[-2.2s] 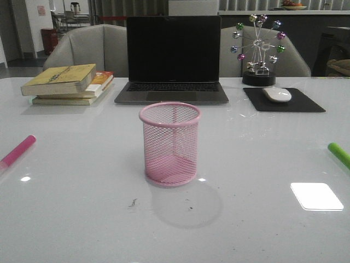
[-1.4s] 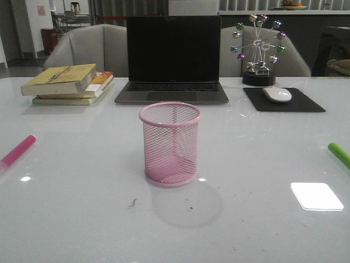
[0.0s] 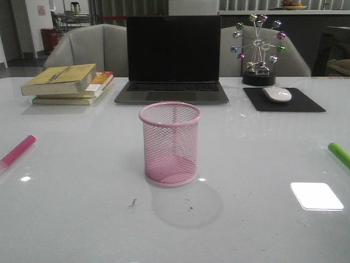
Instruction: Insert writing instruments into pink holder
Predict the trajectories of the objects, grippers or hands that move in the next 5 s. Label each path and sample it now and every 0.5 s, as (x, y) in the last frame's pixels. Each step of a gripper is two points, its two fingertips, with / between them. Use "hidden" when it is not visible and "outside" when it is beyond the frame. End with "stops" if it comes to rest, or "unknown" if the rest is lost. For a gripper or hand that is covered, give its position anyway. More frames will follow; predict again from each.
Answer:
green marker: (346, 161) (346, 161) (346, 161) (346, 161) (346, 161) (344, 128) (267, 67) (177, 57) (170, 90) (167, 124) (166, 131)
robot's right gripper: outside outside outside (338, 155)/outside (340, 165)/outside (330, 129)/(348, 128) (245, 9)/(263, 11) (160, 17)/(178, 17) (162, 90)/(180, 87) (173, 49)/(202, 47) outside

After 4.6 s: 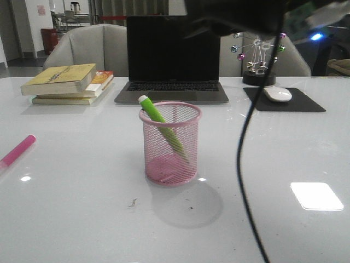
pink marker: (14, 155) (14, 155) (14, 155) (14, 155) (14, 155) (14, 155) (10, 156) (34, 102) (81, 38) (150, 61) (175, 107)
robot's left gripper: outside outside outside outside outside/(20, 149) (11, 148)/(34, 151) (17, 154)/(29, 156) (32, 84)/(44, 84) (103, 3)/(116, 2) (188, 23)/(201, 22) (193, 75)/(210, 77)
robot's right gripper: (191, 31)/(221, 30) outside outside stops

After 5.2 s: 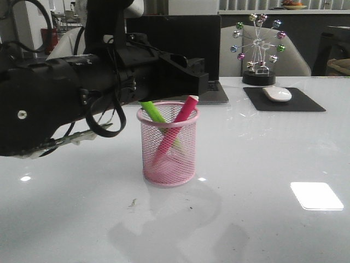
robot's left gripper: (189, 73)/(214, 76) (156, 30)/(183, 33) outside outside outside outside outside outside outside outside outside

